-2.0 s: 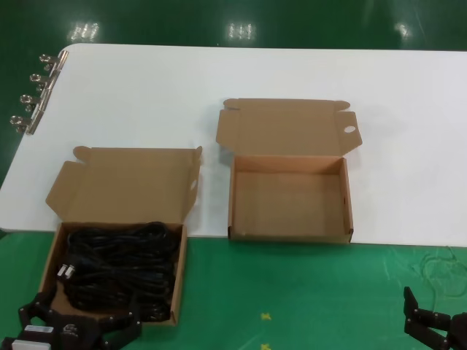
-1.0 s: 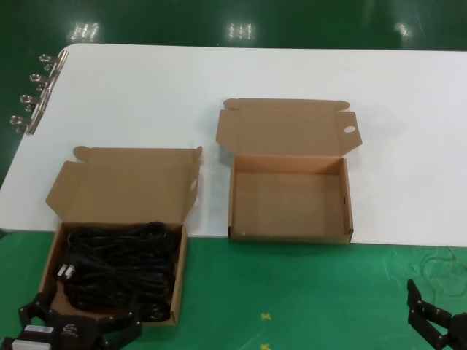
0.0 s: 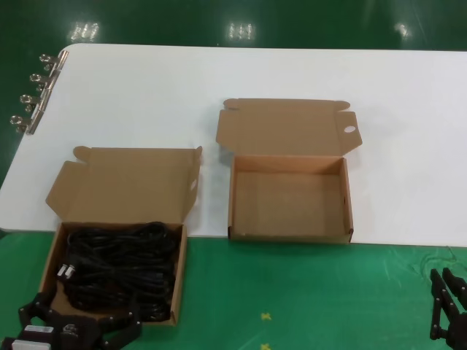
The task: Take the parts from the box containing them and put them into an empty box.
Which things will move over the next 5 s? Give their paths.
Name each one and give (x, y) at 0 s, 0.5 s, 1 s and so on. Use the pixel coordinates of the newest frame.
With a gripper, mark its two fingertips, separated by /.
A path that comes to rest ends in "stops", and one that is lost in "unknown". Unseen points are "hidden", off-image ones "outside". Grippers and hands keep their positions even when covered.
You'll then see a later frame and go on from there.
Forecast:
left gripper: (54, 284)/(134, 295) (54, 284)/(134, 295) (54, 284)/(134, 295) (55, 279)/(135, 293) (65, 268)/(140, 306) (90, 243)/(140, 306) (108, 230)/(121, 299) (116, 228)/(110, 296) (116, 234)/(109, 295) (114, 241)/(108, 293) (112, 246)/(108, 291)
right gripper: (433, 269)/(446, 268) (439, 269)/(442, 269) (430, 270)/(451, 268) (417, 274)/(466, 269) (409, 282)/(466, 276) (407, 287)/(466, 279) stops

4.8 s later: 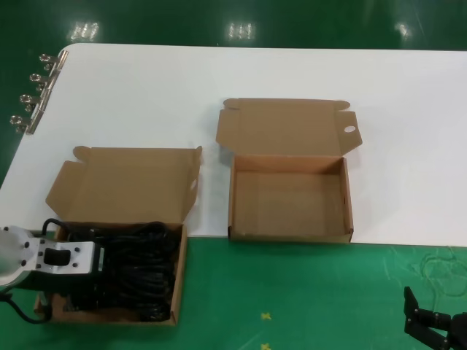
bundled black power cable: (120, 273) (120, 273) (120, 273) (120, 273) (120, 274) (122, 268) (125, 261) (127, 253) (166, 221) (229, 204) (279, 196)
left gripper: (113, 246)/(108, 291) (111, 247)/(107, 291) (109, 248)/(106, 292) (105, 251)/(102, 289) (107, 260)/(106, 282) (109, 257)/(108, 274) (111, 251)/(110, 266) (113, 245)/(112, 258) (155, 215)/(154, 227) (220, 199)/(219, 210) (271, 190)/(270, 202)

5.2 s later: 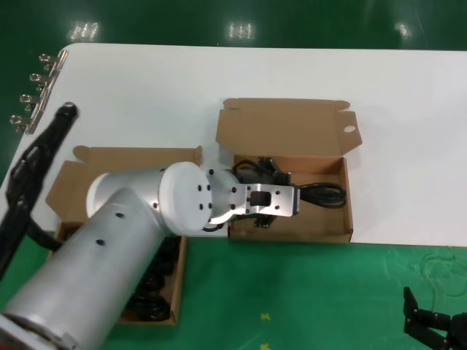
bundled black power cable: (294, 193) (299, 194) (304, 202) (309, 211) stops
left gripper: (287, 188)/(285, 200) (292, 189)/(290, 201) (289, 177)/(285, 212) (286, 165)/(280, 223) (286, 152)/(281, 225) (275, 165)/(292, 234) (241, 184)/(280, 244) (189, 213)/(246, 255) (122, 251)/(195, 271) (60, 279)/(141, 292) (53, 283)/(131, 296)

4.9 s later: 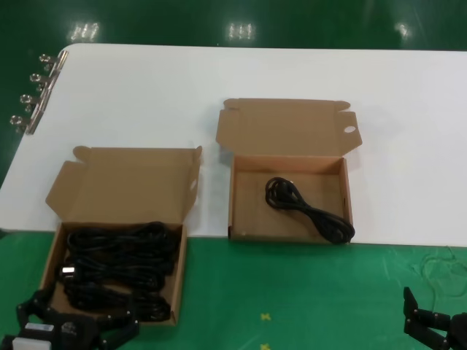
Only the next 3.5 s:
left gripper: (54, 282)/(132, 295) (49, 284)/(128, 297) (44, 286)/(124, 298) (39, 288)/(120, 300) (35, 290)/(117, 301) stops

